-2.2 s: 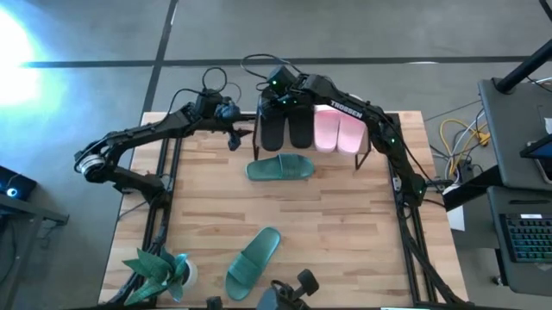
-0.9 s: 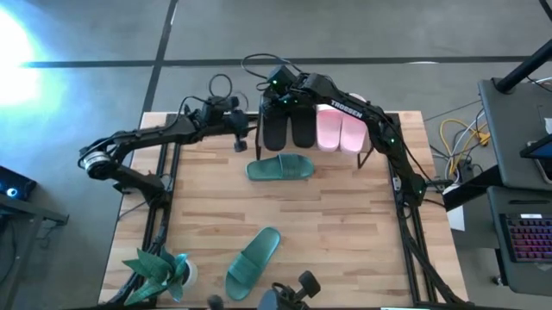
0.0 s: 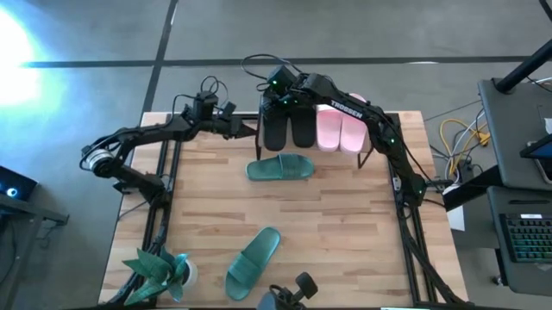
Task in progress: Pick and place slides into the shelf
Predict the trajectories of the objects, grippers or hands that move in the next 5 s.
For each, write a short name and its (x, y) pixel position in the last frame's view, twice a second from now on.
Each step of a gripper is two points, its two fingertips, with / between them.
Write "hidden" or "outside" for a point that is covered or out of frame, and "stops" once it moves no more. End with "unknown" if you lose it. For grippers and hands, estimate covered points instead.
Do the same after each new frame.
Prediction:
robot's right gripper: (276, 107)/(276, 107) (276, 107)/(276, 107) (280, 99)/(280, 99) (263, 93)/(263, 93) (259, 99)/(259, 99) (267, 107)/(267, 107) (274, 105)/(274, 105) (278, 105)/(278, 105) (283, 101)/(283, 101) (289, 123)/(289, 123) (281, 133)/(281, 133)

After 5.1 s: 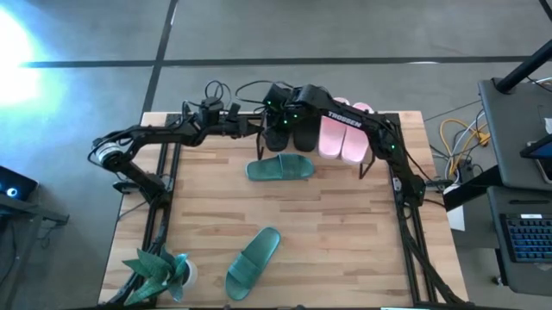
robot's left gripper: (262, 125)/(262, 125) (254, 128)/(254, 128) (255, 135)/(256, 135) (246, 137)/(249, 138) (246, 139)/(248, 141) (246, 140)/(249, 141) (246, 139)/(249, 141) (246, 140)/(249, 141) (251, 121)/(252, 123) (274, 119)/(276, 120) (264, 121)/(268, 124)
robot's right gripper: (278, 134)/(278, 134) (269, 136)/(269, 136) (269, 144)/(271, 142) (275, 136)/(279, 132) (296, 141)/(297, 140) (293, 143)/(294, 142) (279, 130)/(280, 129) (274, 137)/(275, 136) (299, 112)/(301, 111) (293, 110)/(294, 109) (301, 116)/(302, 115)

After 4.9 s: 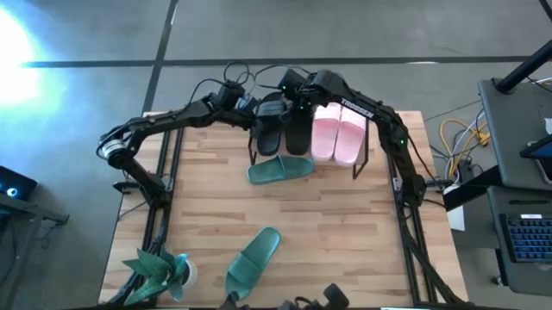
robot's left gripper: (265, 123)/(269, 126) (264, 120)/(268, 124) (268, 138)/(271, 145) (260, 135)/(264, 142) (261, 130)/(265, 137) (263, 129)/(267, 136) (266, 132)/(270, 139) (265, 128)/(269, 134) (247, 171)/(247, 180) (229, 222)/(228, 230) (222, 264)/(219, 272)
robot's right gripper: (299, 116)/(300, 115) (292, 111)/(293, 110) (281, 106)/(282, 105) (277, 115)/(278, 114) (294, 92)/(295, 91) (301, 106)/(302, 105) (301, 114)/(302, 113) (310, 93)/(311, 93) (311, 128)/(312, 127) (306, 191)/(306, 190) (273, 233)/(274, 232)

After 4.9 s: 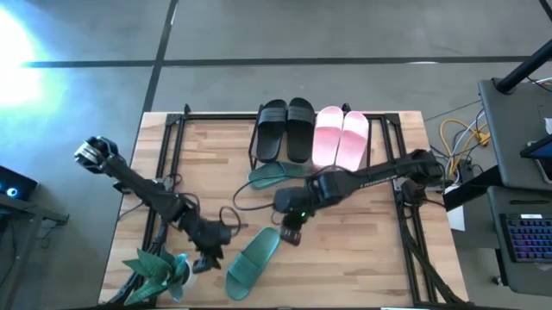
green slide sandal: (252, 263) (252, 263) (251, 264) (254, 260) (270, 248) (292, 244) (296, 249) (299, 244) (312, 220) (313, 216) (314, 216)
robot's left gripper: (224, 259)/(222, 267) (220, 267)/(217, 276) (219, 249)/(216, 258) (220, 249)/(217, 258) (219, 248)/(216, 258) (219, 248)/(216, 258) (219, 242)/(217, 252) stops
robot's right gripper: (284, 227)/(285, 226) (258, 255)/(260, 251) (247, 271)/(251, 262) (249, 276)/(251, 270) (290, 250)/(290, 250) (301, 253)/(300, 248) (289, 253)/(293, 241) (273, 281)/(276, 276) (312, 241)/(314, 238) (286, 260)/(289, 257) (307, 242)/(315, 232)

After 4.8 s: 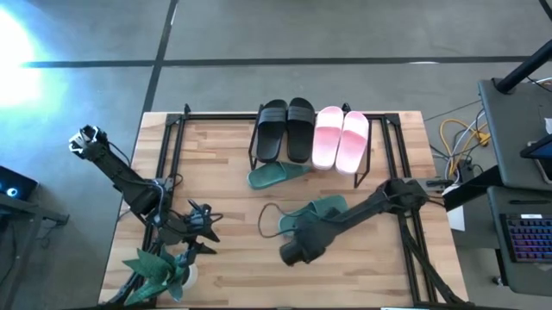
green slide sandal: (280, 172) (280, 172) (280, 172) (280, 172) (280, 172) (280, 172) (280, 172) (280, 172) (278, 173) (271, 176) (269, 181)
green slide sandal: (314, 216) (313, 215) (315, 220) (317, 218) (319, 208) (320, 202) (320, 202) (320, 202) (320, 202) (320, 202) (317, 193)
robot's left gripper: (219, 243)/(216, 253) (222, 226)/(221, 236) (222, 226)/(221, 236) (222, 226)/(221, 236) (221, 227)/(221, 237) (221, 227)/(222, 237) (247, 194)/(248, 199) (259, 178)/(259, 178) (263, 193)/(263, 193) (266, 202)/(266, 202) (265, 211)/(265, 211)
robot's right gripper: (319, 236)/(325, 228) (277, 229)/(285, 222) (302, 244)/(306, 239) (312, 240)/(317, 236) (326, 211)/(329, 208) (307, 228)/(312, 224) (318, 247)/(322, 246) (328, 252)/(329, 252) (337, 248)/(337, 247) (339, 232)/(339, 232) (323, 227)/(323, 227)

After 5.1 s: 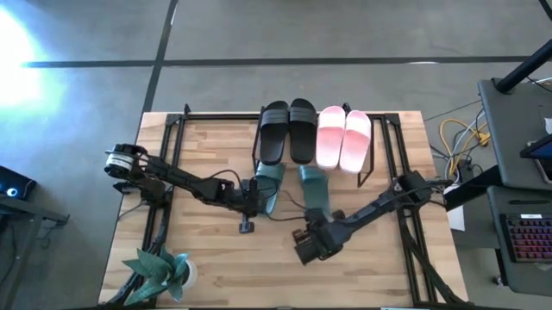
green slide sandal: (269, 183) (269, 183) (268, 183) (268, 183) (268, 183) (268, 183) (268, 183) (268, 183) (266, 182) (258, 179) (258, 179)
green slide sandal: (316, 190) (315, 190) (315, 190) (315, 190) (314, 189) (314, 189) (311, 189) (309, 189) (293, 181) (285, 181) (285, 181)
robot's left gripper: (265, 212)/(265, 212) (267, 205)/(267, 205) (261, 197)/(261, 197) (243, 192)/(243, 192) (242, 191)/(242, 191) (243, 192)/(243, 192) (242, 192)/(242, 192) (242, 192)/(242, 192) (242, 192)/(242, 192) (242, 193)/(242, 193) (246, 206)/(246, 206)
robot's right gripper: (315, 223)/(315, 223) (319, 215)/(320, 215) (322, 203)/(322, 203) (306, 199)/(306, 199) (306, 195)/(306, 195) (314, 207)/(314, 207) (291, 207)/(292, 207) (327, 208)/(327, 208) (310, 185)/(310, 185) (315, 191)/(315, 191) (283, 203)/(283, 203)

